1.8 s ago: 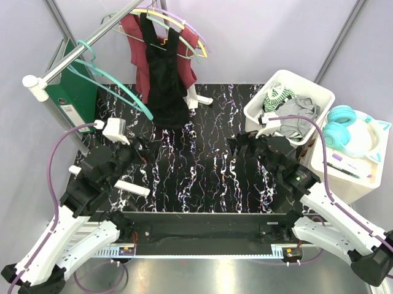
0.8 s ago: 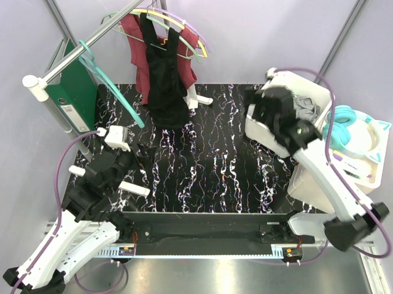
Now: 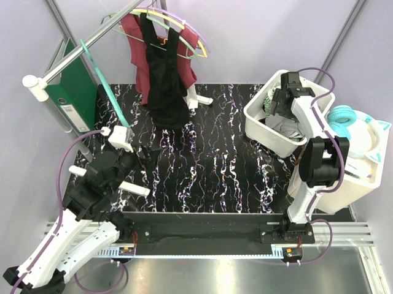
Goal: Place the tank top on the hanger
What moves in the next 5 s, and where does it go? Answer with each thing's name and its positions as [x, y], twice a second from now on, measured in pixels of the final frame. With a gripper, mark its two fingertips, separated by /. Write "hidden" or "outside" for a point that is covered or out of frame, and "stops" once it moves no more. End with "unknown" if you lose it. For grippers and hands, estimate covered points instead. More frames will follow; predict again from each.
grey tank top: [294, 118] [292, 119] [285, 96] [253, 94] [203, 118] [196, 168] stops
teal plastic hanger: [104, 89] [101, 88] [101, 88] [102, 88] [105, 89] [106, 88] [105, 83] [103, 78] [103, 75] [103, 77] [104, 78]
robot's left gripper: [138, 146]/[160, 149] [139, 146]/[160, 149] [139, 146]/[161, 150] [139, 146]/[161, 150] [140, 146]/[162, 150] [144, 149]/[165, 152] [171, 167]/[190, 170] [178, 175]/[195, 176] [162, 168]/[181, 167] [158, 169]/[177, 169] [156, 172]/[175, 172]
robot's right gripper: [276, 115]/[295, 121] [289, 117]/[289, 117] [291, 80]/[291, 80] [245, 61]/[245, 61] [207, 75]/[207, 75] [209, 140]/[227, 136] [215, 147]/[233, 146] [208, 155]/[222, 155] [199, 143]/[214, 140] [186, 144]/[199, 140] [190, 149]/[196, 146]

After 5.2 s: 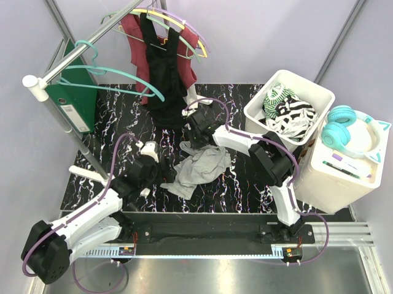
grey tank top: [196, 168] [198, 166] [198, 167] [198, 167] [198, 168] [198, 167] [200, 167] [201, 167] [201, 166] [200, 150] [192, 141]
teal plastic hanger: [105, 79] [106, 81] [104, 79] [102, 76] [103, 77] [106, 81] [107, 84] [106, 87] [105, 88] [102, 90] [100, 88]
robot's left gripper: [156, 172]/[175, 172] [166, 163]/[184, 163] [185, 142]/[201, 143] [173, 149]/[189, 147] [164, 151]/[182, 149] [170, 149]/[186, 147] [188, 136]/[202, 135] [194, 140]/[207, 140] [207, 138]/[207, 138] [179, 109]/[179, 109] [149, 105]/[149, 105]
robot's right gripper: [194, 147]/[194, 146] [211, 134]/[213, 134] [224, 144]/[225, 143] [204, 143]/[213, 140] [198, 147]/[210, 143] [212, 141]/[212, 141] [224, 143]/[224, 143] [225, 142]/[225, 142] [226, 141]/[226, 141] [229, 115]/[229, 115] [226, 110]/[238, 109]

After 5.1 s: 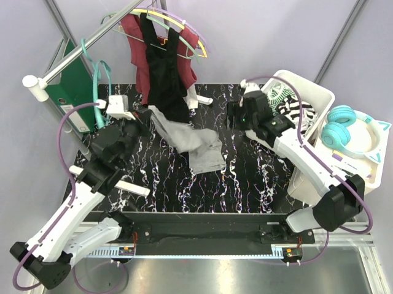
grey tank top: [190, 140] [189, 151] [190, 155] [189, 157] [187, 157] [187, 157] [187, 156] [191, 154] [198, 158] [200, 162] [200, 162]
teal plastic hanger: [99, 87] [105, 86] [106, 83] [101, 80] [108, 74] [108, 73] [106, 73] stops
robot's left gripper: [150, 109]/[150, 109] [177, 130]/[177, 130] [204, 148]/[208, 150] [179, 152]/[199, 157] [146, 168]/[165, 165] [145, 169]/[161, 164] [152, 162]/[152, 162] [145, 135]/[145, 135] [145, 161]/[164, 163] [138, 163]/[159, 164] [135, 162]/[156, 163]
robot's right gripper: [225, 122]/[240, 121] [219, 143]/[234, 142] [222, 150]/[238, 150] [215, 159]/[230, 160] [207, 171]/[219, 171] [206, 172]/[216, 173] [212, 172]/[212, 172] [233, 133]/[233, 133] [229, 159]/[248, 158] [209, 149]/[225, 139] [183, 123]/[195, 108]

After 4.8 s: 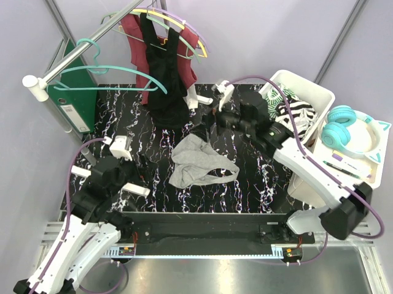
teal plastic hanger: [104, 74] [105, 74] [106, 75] [106, 75] [105, 75] [103, 72] [115, 68] [140, 76] [191, 112] [219, 127] [228, 134]
robot's left gripper: [136, 162]/[157, 163] [135, 162]/[155, 163] [134, 162]/[155, 163] [134, 161]/[154, 163] [134, 161]/[154, 163] [134, 161]/[154, 163] [134, 162]/[154, 163] [134, 161]/[154, 162] [142, 163]/[161, 162] [170, 172]/[188, 174] [176, 165]/[186, 166]
robot's right gripper: [190, 130]/[204, 116] [169, 108]/[179, 90] [153, 101]/[160, 83] [136, 101]/[144, 86] [136, 93]/[138, 91] [132, 94]/[134, 92] [139, 86]/[141, 84] [162, 97]/[164, 95] [217, 138]/[219, 136] [242, 157]/[244, 156] [246, 158]/[248, 157]

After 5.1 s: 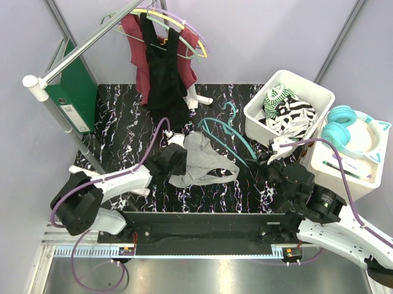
grey tank top: [200, 162] [199, 161] [194, 161] [192, 161] stops
teal plastic hanger: [228, 135] [222, 140] [208, 156] [202, 160] [195, 157] [190, 153] [187, 151] [186, 150] [183, 150] [180, 149] [178, 149]
robot's left gripper: [178, 165]/[185, 166] [175, 161]/[175, 161] [163, 152]/[163, 152] [163, 150]/[163, 150] [166, 148]/[166, 148] [172, 143]/[172, 143] [158, 143]/[172, 144] [170, 136]/[183, 140] [174, 130]/[185, 133] [180, 132]/[184, 133] [181, 134]/[181, 134]
robot's right gripper: [246, 159]/[248, 159] [244, 162]/[246, 161] [233, 173]/[234, 172] [228, 176]/[230, 175] [221, 174]/[222, 173] [212, 169]/[213, 168] [211, 167]/[212, 166] [209, 166]/[210, 165] [208, 166]/[209, 164] stops

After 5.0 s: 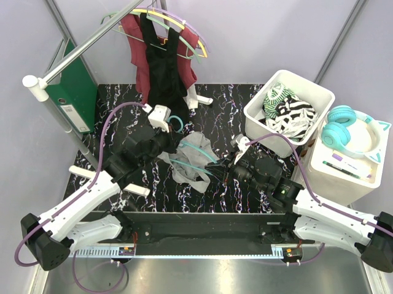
teal plastic hanger: [179, 149] [170, 151] [166, 151] [164, 151] [163, 152] [160, 154] [157, 156] [156, 159] stops
robot's left gripper: [181, 134]/[181, 134] [172, 133]/[172, 133] [166, 134]/[167, 134] [165, 137]/[165, 137] [164, 136]/[164, 136] [162, 137]/[162, 137] [158, 139]/[159, 139] [155, 143]/[156, 143] stops
robot's right gripper: [206, 166]/[207, 165] [208, 170]/[222, 158] [213, 182]/[227, 174] [203, 187]/[215, 183] [192, 187]/[204, 185] [190, 184]/[201, 184] [196, 184]/[196, 184] [218, 178]/[218, 178] [218, 174]/[218, 174] [214, 175]/[214, 175] [209, 168]/[209, 168]

